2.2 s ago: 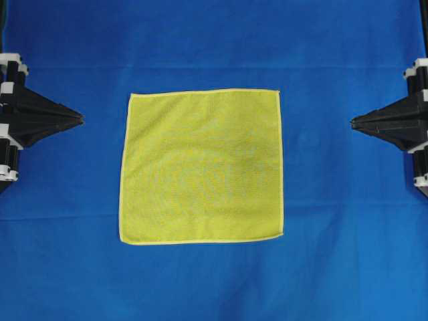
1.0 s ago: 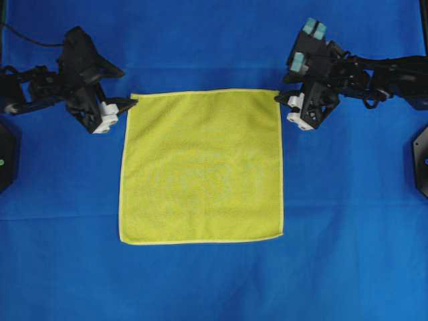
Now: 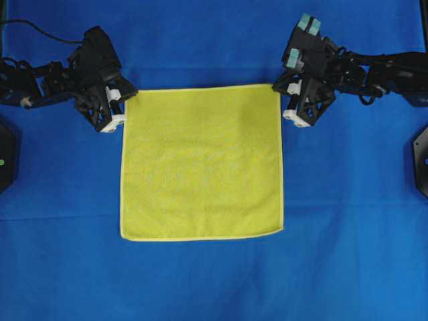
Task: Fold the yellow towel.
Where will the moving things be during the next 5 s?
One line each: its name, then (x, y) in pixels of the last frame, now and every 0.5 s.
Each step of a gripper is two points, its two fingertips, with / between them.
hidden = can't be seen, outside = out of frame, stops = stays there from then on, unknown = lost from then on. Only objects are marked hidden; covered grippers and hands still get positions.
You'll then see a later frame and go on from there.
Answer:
yellow towel: (202, 163) (202, 166) (202, 182) (201, 197) (199, 202) (200, 202) (200, 201) (200, 201) (200, 198) (199, 196) (201, 189)
robot's left gripper: (137, 85)/(139, 90) (137, 83)/(139, 88) (137, 152)/(137, 157) (133, 216)/(133, 222) (129, 234)/(128, 239) (136, 214)/(128, 256) (134, 165)/(133, 204) (137, 149)/(140, 185) (138, 155)/(140, 180) (130, 164)/(130, 171) (133, 157)/(133, 164)
robot's right gripper: (271, 90)/(276, 78) (277, 91)/(282, 79) (274, 148)/(277, 135) (278, 215)/(279, 201) (274, 233)/(274, 219) (275, 243)/(276, 204) (275, 191)/(283, 155) (269, 172)/(279, 138) (266, 178)/(275, 145) (273, 165)/(277, 154) (279, 153)/(282, 142)

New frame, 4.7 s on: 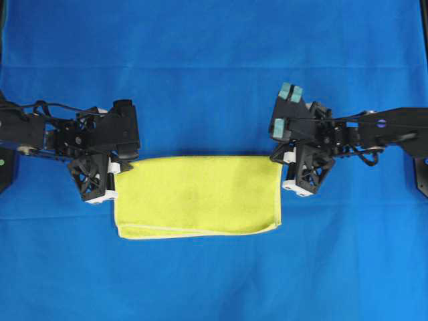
yellow towel: (199, 196) (202, 184) (218, 162) (245, 143) (262, 139) (300, 138) (312, 141) (262, 154) (248, 160) (240, 159) (236, 160)
robot's left gripper: (132, 162)/(132, 169) (132, 154)/(133, 162) (148, 178)/(148, 186) (216, 205)/(215, 213) (272, 215)/(271, 224) (309, 218)/(309, 226) (332, 218)/(331, 226) (242, 220)/(242, 228) (231, 224)/(230, 231) (228, 206)/(225, 248) (193, 194)/(188, 238)
robot's right gripper: (274, 162)/(278, 151) (281, 150)/(284, 138) (281, 118)/(285, 107) (271, 59)/(277, 48) (262, 39)/(268, 28) (289, 37)/(296, 26) (304, 44)/(312, 34) (235, 66)/(240, 55) (226, 76)/(231, 64) (217, 91)/(230, 52) (248, 87)/(260, 44)

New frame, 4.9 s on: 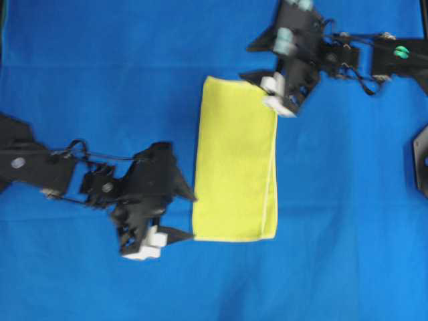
yellow towel: (236, 160) (236, 160) (236, 160) (236, 160) (236, 160) (236, 160) (236, 158) (236, 157) (237, 161) (236, 176) (236, 192)
robot's left gripper: (203, 197)/(199, 241) (162, 157)/(156, 201) (143, 120)/(140, 164) (174, 81)/(181, 122) (213, 71)/(224, 105) (207, 71)/(218, 98) (211, 83)/(213, 88) (210, 74)/(212, 79) (209, 98)/(210, 103) (199, 182)/(198, 188) (202, 218)/(201, 224)
robot's right gripper: (233, 84)/(246, 42) (301, 112)/(311, 68) (314, 126)/(321, 83) (293, 94)/(308, 57) (265, 100)/(280, 67) (261, 100)/(273, 73) (265, 94)/(269, 82) (266, 84)/(271, 72) (265, 102)/(269, 90) (272, 170)/(274, 157) (276, 203)/(278, 190)

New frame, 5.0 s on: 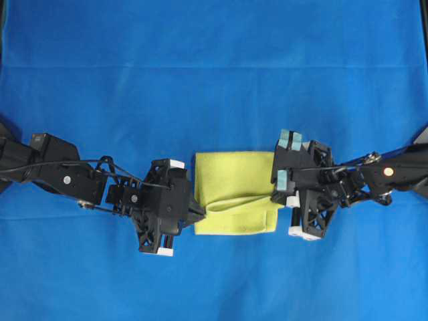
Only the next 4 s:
robot's left gripper: (202, 218)/(201, 224) (203, 215)/(201, 225) (202, 204)/(195, 239) (166, 197)/(152, 239) (91, 151)/(78, 195) (61, 122)/(56, 161) stops
robot's right gripper: (276, 204)/(278, 190) (265, 214)/(268, 191) (257, 255)/(257, 214) (296, 241)/(290, 191) (360, 184)/(353, 134) (370, 162)/(367, 118) (369, 164)/(365, 121) stops

